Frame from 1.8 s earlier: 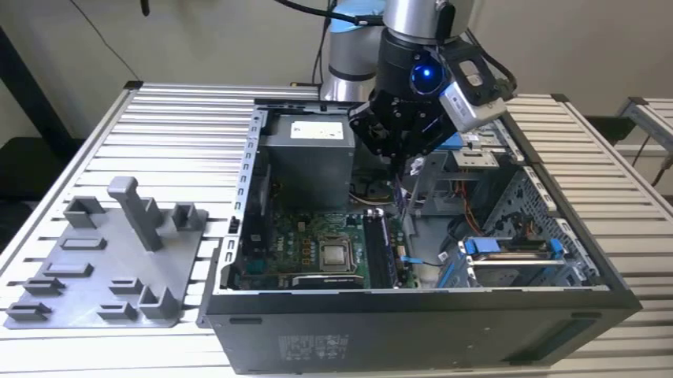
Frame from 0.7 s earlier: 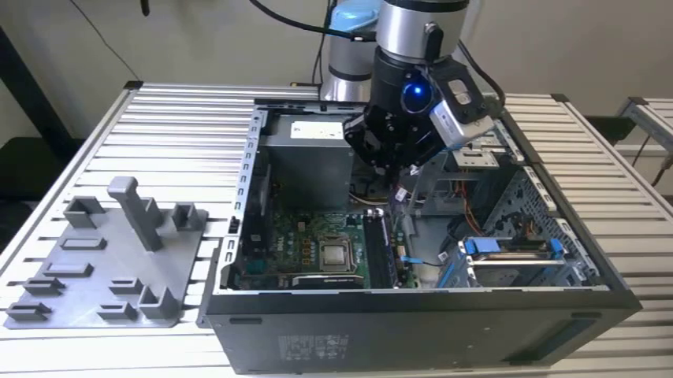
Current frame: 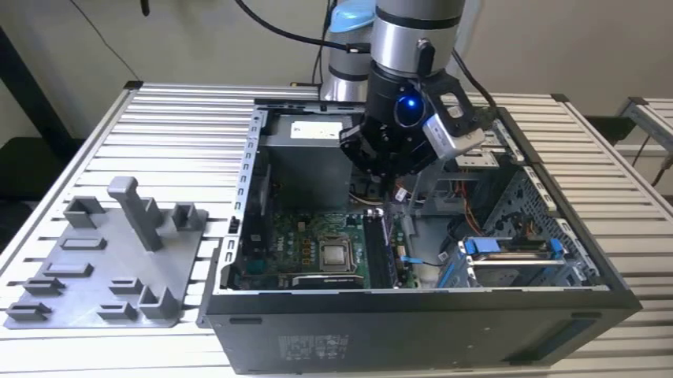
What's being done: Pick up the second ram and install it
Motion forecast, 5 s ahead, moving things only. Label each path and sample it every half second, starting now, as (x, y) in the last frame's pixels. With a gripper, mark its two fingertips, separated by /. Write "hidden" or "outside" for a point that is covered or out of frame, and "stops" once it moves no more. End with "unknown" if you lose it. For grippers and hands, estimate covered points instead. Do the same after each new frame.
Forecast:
RAM stick: (387, 216) (386, 222) (385, 227) (384, 231) (384, 235) (383, 239) (383, 242) (383, 245) (382, 247) stops
gripper: (386, 193)/(383, 193) (385, 198)/(382, 198) (384, 202)/(381, 202) (383, 207)/(380, 207) (382, 211)/(379, 211) (381, 215)/(378, 215) (380, 220)/(378, 220) (380, 223)/(377, 223) (379, 227)/(377, 227) stops

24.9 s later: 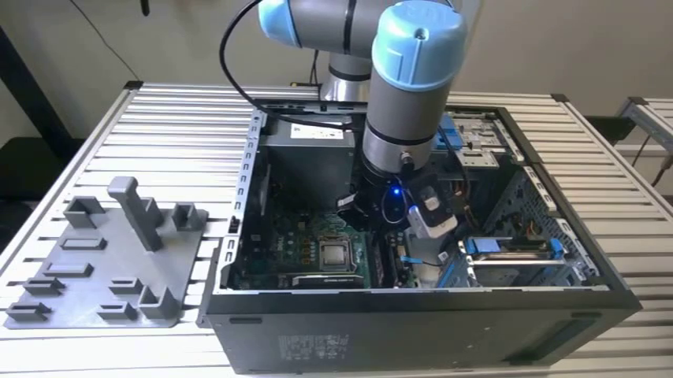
gripper: (378, 241)/(375, 241) (378, 241)/(375, 241) (378, 241)/(375, 242) (378, 242)/(375, 242) (379, 242)/(374, 242) (382, 237)/(373, 237) (384, 228)/(375, 228) stops

